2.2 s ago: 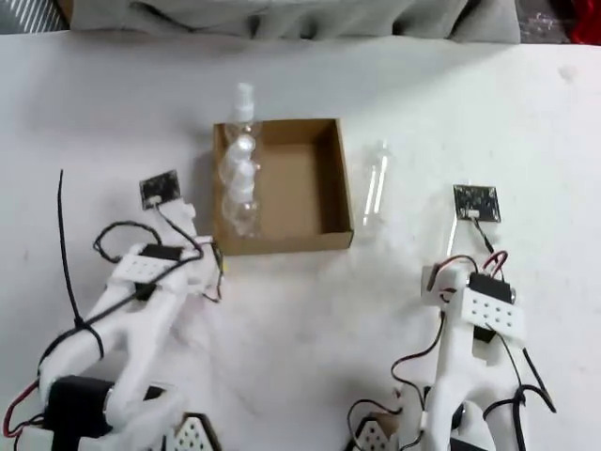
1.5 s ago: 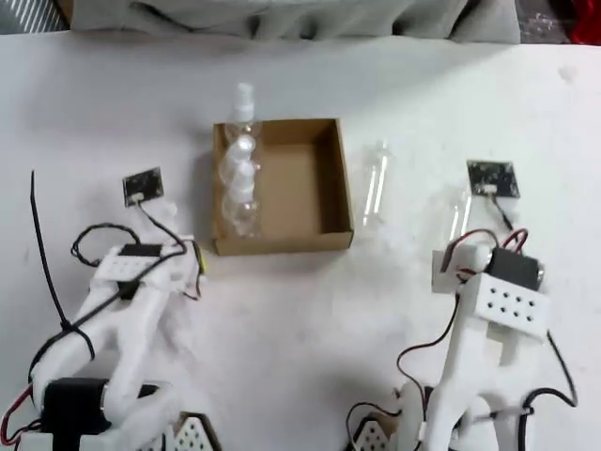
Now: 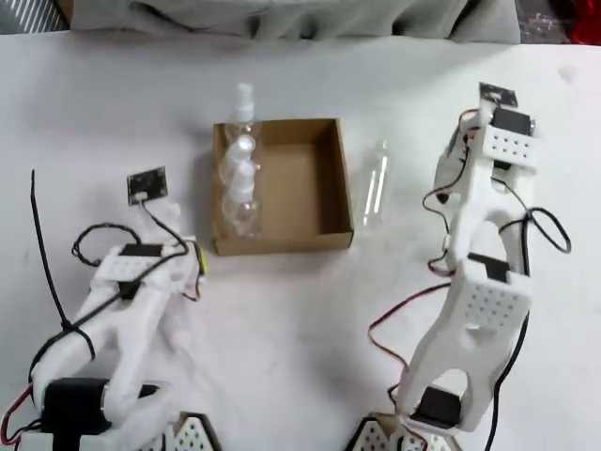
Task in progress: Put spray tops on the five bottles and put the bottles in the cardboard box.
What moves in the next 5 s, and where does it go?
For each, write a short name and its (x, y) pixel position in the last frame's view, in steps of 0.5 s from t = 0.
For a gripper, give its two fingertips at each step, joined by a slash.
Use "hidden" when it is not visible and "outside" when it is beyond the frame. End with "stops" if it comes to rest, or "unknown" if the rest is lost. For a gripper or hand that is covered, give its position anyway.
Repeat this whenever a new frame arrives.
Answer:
clear plastic bottle: (454, 230) (466, 225) (492, 216) (490, 228) (456, 259) (439, 270) (444, 202) (449, 162) (366, 200) (293, 236) (278, 250)
white spray top: (177, 332) (177, 332) (177, 332) (177, 332) (177, 332) (177, 332) (177, 332) (177, 332) (151, 264) (119, 200) (67, 157)
left gripper: (163, 325)/(183, 319) (163, 325)/(183, 319) (163, 325)/(183, 319) (163, 325)/(183, 319) (163, 325)/(183, 319) (163, 325)/(183, 319) (163, 325)/(183, 319) (163, 325)/(183, 319) (138, 265)/(161, 254) (105, 203)/(132, 187) (43, 152)/(80, 129)
right gripper: (439, 206)/(486, 215) (446, 203)/(483, 212) (471, 186)/(511, 196) (468, 196)/(515, 206) (433, 237)/(483, 243) (416, 244)/(465, 244) (419, 176)/(470, 179) (425, 140)/(479, 148) (341, 188)/(393, 186) (266, 233)/(314, 218) (250, 251)/(288, 227)

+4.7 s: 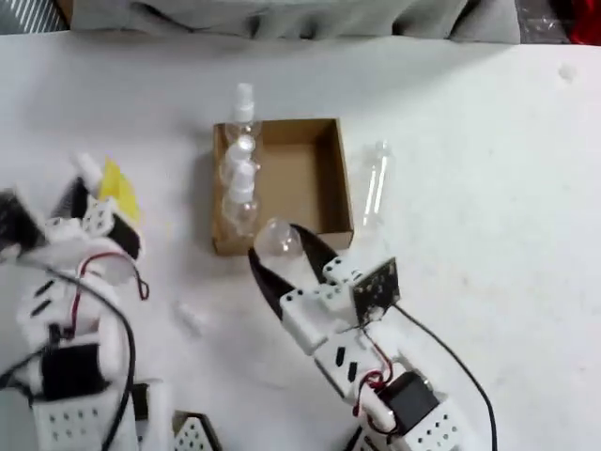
clear plastic bottle: (279, 246) (277, 252) (278, 256) (278, 256) (278, 256) (276, 258) (273, 261) stops
white spray top: (97, 179) (48, 142) (104, 74) (144, 93) (184, 111) (201, 127) (202, 140) (216, 165) (239, 198) (254, 217) (258, 218)
left gripper: (80, 176)/(108, 158) (18, 136)/(61, 110) (71, 70)/(127, 48) (116, 87)/(167, 71) (161, 104)/(207, 94) (179, 119)/(224, 111) (181, 132)/(224, 123) (197, 158)/(237, 151) (222, 193)/(260, 189) (239, 214)/(276, 212) (244, 214)/(281, 213)
right gripper: (251, 247)/(291, 224) (249, 254)/(286, 229) (250, 258)/(286, 234) (250, 259)/(286, 234) (250, 259)/(286, 235) (248, 261)/(284, 236) (244, 264)/(280, 239) (243, 265)/(279, 240) (243, 266)/(280, 240) stops

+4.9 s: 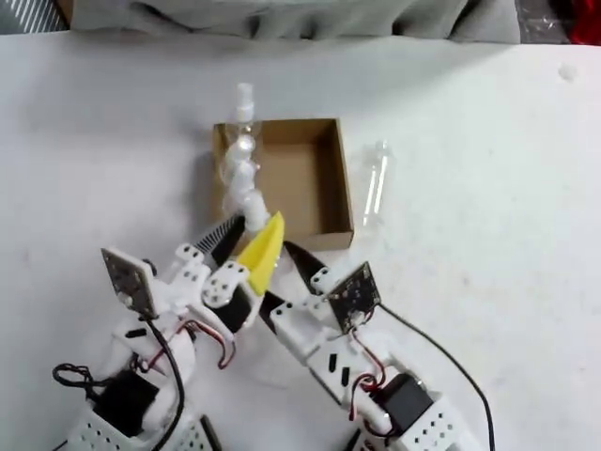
clear plastic bottle: (272, 263) (278, 263) (282, 262) (283, 262) (282, 261) (290, 251) (322, 225) (337, 213) (305, 239) (292, 236) (319, 216)
white spray top: (256, 216) (267, 226) (266, 225) (265, 221) (266, 221) (282, 214) (328, 189) (360, 175) (326, 189) (333, 221) (358, 209)
left gripper: (242, 214)/(279, 211) (253, 211)/(288, 218) (250, 213)/(276, 218) (248, 214)/(268, 217) (247, 220)/(279, 226) (244, 228)/(283, 238) (256, 240)/(268, 244) (292, 262)/(299, 267) (305, 276)/(313, 286) (286, 270)/(293, 278) (282, 279)/(286, 284)
right gripper: (244, 266)/(283, 241) (250, 264)/(290, 241) (253, 263)/(289, 238) (253, 262)/(288, 237) (253, 261)/(288, 237) (263, 250)/(302, 228) (296, 218)/(344, 203) (316, 201)/(368, 192) (286, 219)/(334, 212) (283, 224)/(332, 217) (310, 203)/(359, 197)

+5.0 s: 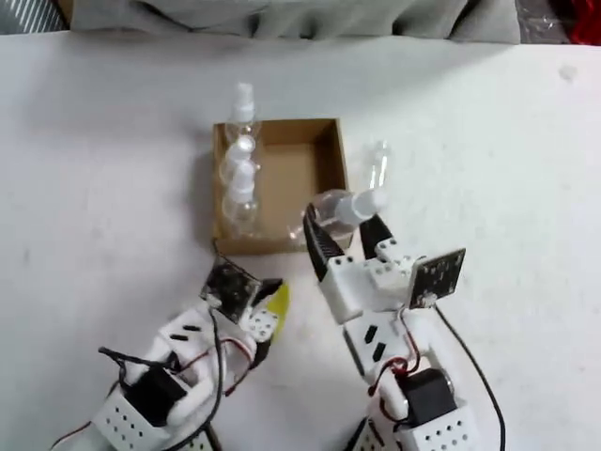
clear plastic bottle: (319, 216) (321, 202) (322, 166) (315, 138) (317, 134) (320, 136) stops
white spray top: (358, 209) (348, 193) (338, 146) (326, 107) (326, 98) stops
left gripper: (282, 279)/(286, 284) (173, 250)/(179, 252) (149, 247)/(156, 248) stops
right gripper: (310, 203)/(359, 197) (305, 191)/(353, 185) (301, 152)/(349, 144) (292, 127)/(338, 119) (296, 121)/(338, 115) (301, 119)/(341, 114) (300, 121)/(340, 116) (299, 121)/(340, 116) (297, 126)/(347, 116) (297, 127)/(348, 116) (297, 128)/(362, 119)

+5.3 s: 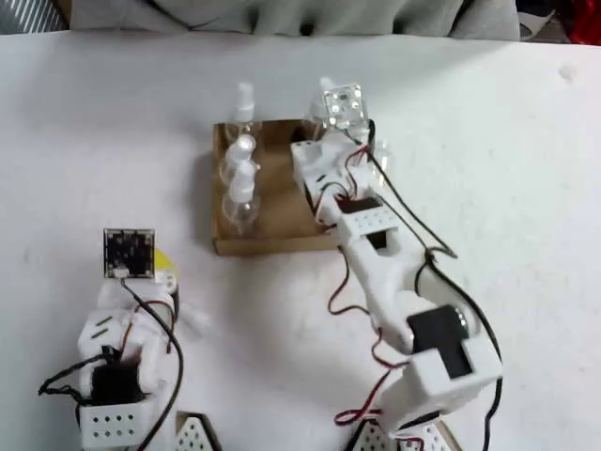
clear plastic bottle: (375, 186) (375, 186) (375, 186) (375, 186) (375, 186) (375, 186) (381, 185) (404, 186) (438, 206) (470, 248) (510, 311)
right gripper: (298, 129)/(370, 120) (309, 147)/(387, 138) (365, 207)/(437, 199) (366, 193)/(429, 188) (367, 179)/(422, 177) (367, 165)/(414, 165) (363, 169)/(400, 169) (387, 164)/(425, 167) (419, 179)/(459, 186) (449, 223)/(490, 234) (480, 279)/(518, 289)

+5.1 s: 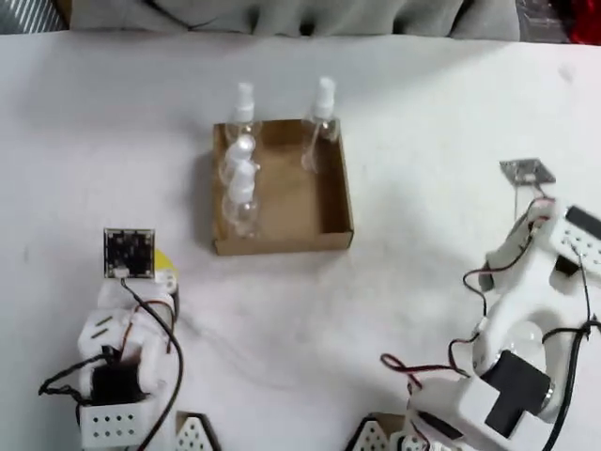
clear plastic bottle: (518, 324) (521, 328) (524, 332) (525, 332) (525, 331) (524, 329) (522, 329) (523, 330) (525, 331) stops
left gripper: (148, 248)/(155, 249) (148, 248)/(155, 249) (148, 248)/(155, 249) (148, 248)/(155, 249) (148, 248)/(155, 249) (148, 249)/(155, 249) (148, 250)/(155, 251) (148, 250)/(155, 251) (148, 250)/(155, 251) (151, 252)/(160, 253) (153, 269)/(191, 272)
right gripper: (486, 291)/(523, 301) (493, 298)/(529, 304) (500, 304)/(536, 307) (501, 309)/(536, 309) (498, 312)/(534, 310) (493, 312)/(531, 310) (488, 307)/(528, 311) (486, 306)/(529, 314) (486, 309)/(532, 318) (497, 303)/(543, 312) (497, 304)/(543, 313)

